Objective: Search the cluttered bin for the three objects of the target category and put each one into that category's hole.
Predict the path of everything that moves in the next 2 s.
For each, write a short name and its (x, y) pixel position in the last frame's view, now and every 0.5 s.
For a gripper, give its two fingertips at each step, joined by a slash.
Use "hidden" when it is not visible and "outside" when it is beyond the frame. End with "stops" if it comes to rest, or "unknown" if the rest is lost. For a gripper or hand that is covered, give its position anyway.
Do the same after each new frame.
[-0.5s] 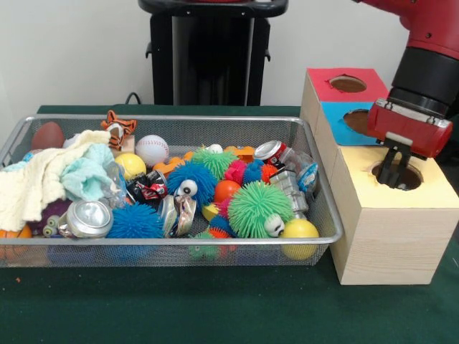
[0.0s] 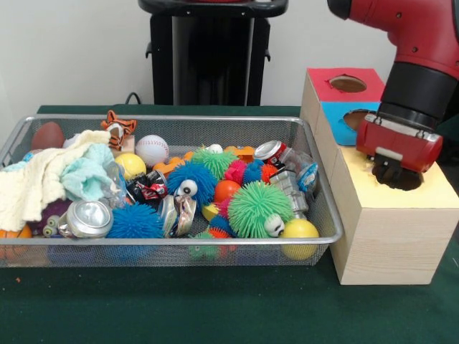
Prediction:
gripper: (374, 205)/(374, 205) (369, 212)/(369, 212) (385, 201)/(385, 201) (403, 158)/(403, 158) (394, 91)/(394, 91)

